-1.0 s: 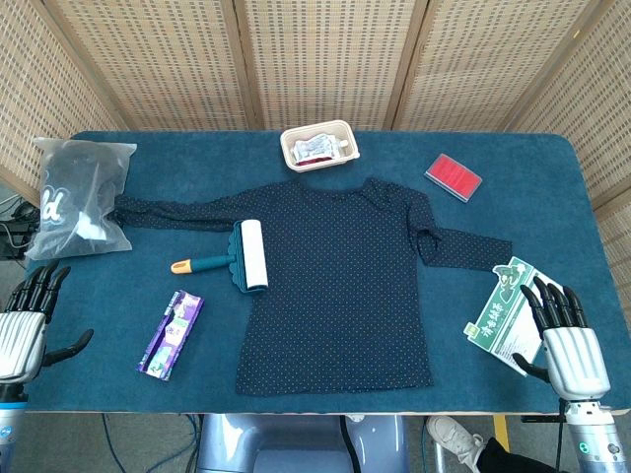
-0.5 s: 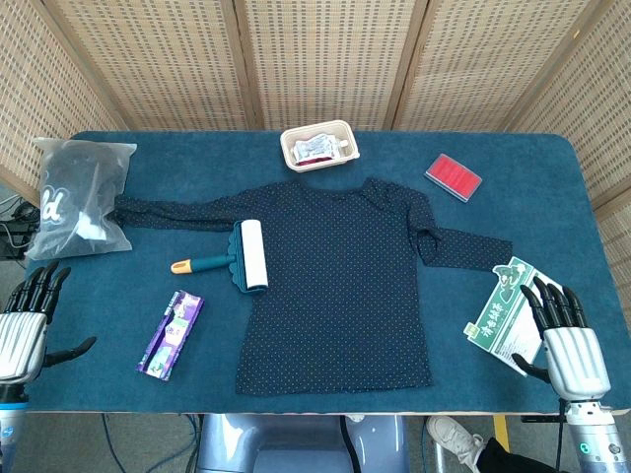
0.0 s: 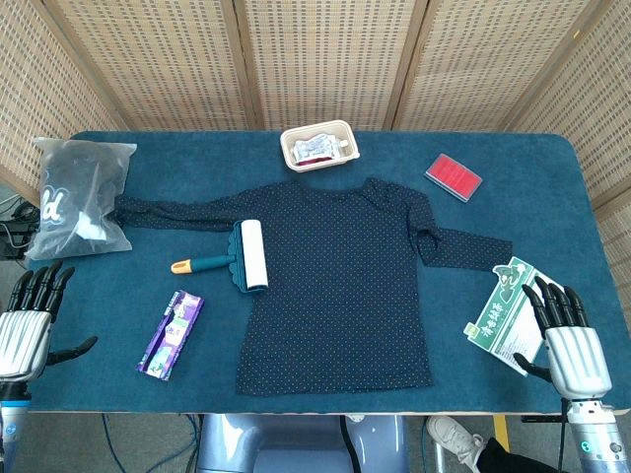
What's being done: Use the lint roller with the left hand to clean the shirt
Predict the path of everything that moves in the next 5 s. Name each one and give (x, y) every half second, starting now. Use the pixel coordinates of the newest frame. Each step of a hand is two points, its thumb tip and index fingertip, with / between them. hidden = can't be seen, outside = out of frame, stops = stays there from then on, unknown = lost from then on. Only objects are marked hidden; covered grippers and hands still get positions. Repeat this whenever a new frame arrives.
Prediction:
teal lint roller: (231, 259) (231, 259) (231, 259) (231, 259) (231, 259) (231, 259) (231, 258) (233, 253) (235, 242) (242, 245) (256, 254)
left robot hand: (97, 337)/(74, 267) (103, 327)/(80, 257) (130, 283)/(120, 207) (152, 263)/(147, 204) (178, 263)/(176, 238) (196, 269)/(197, 246) (204, 273)/(207, 250) (206, 271)/(210, 249) (206, 262)/(211, 246) (212, 262)/(219, 248) (227, 268)/(237, 254)
right robot hand: (514, 354)/(523, 285) (516, 353)/(525, 284) (519, 350)/(529, 281) (521, 348)/(533, 280) (523, 348)/(535, 280) (524, 347)/(537, 279) (524, 347)/(537, 279) stops

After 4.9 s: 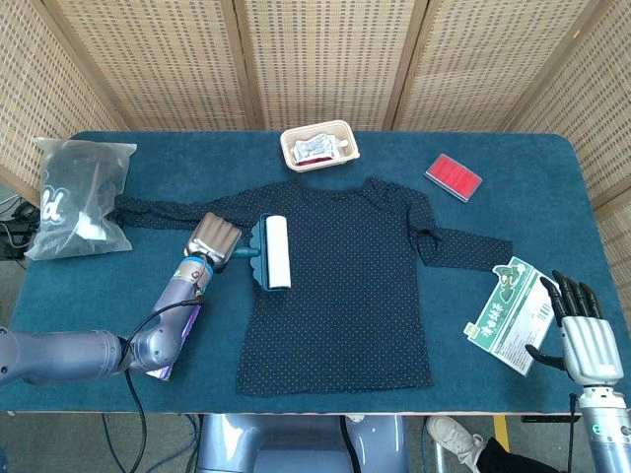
teal lint roller: (253, 252) (268, 262) (292, 269) (314, 274) (261, 267) (235, 258) (274, 266) (291, 270) (251, 261) (229, 251) (222, 253)
left robot hand: (223, 267)/(234, 252) (243, 273)/(253, 260) (271, 279)/(280, 267) (295, 284)/(303, 272) (240, 277)/(249, 264) (208, 270)/(218, 255) (252, 276)/(261, 265) (270, 280)/(278, 268) (227, 271)/(236, 259) (201, 265)/(213, 242) (195, 271)/(215, 219)
right robot hand: (525, 346)/(541, 278) (526, 345)/(542, 277) (523, 347)/(537, 278) (518, 349)/(531, 281) (518, 349)/(530, 281) (514, 351)/(525, 283) (517, 350)/(528, 282) (516, 350)/(527, 282) (513, 352)/(522, 284) (509, 354)/(516, 286) (509, 354)/(517, 286)

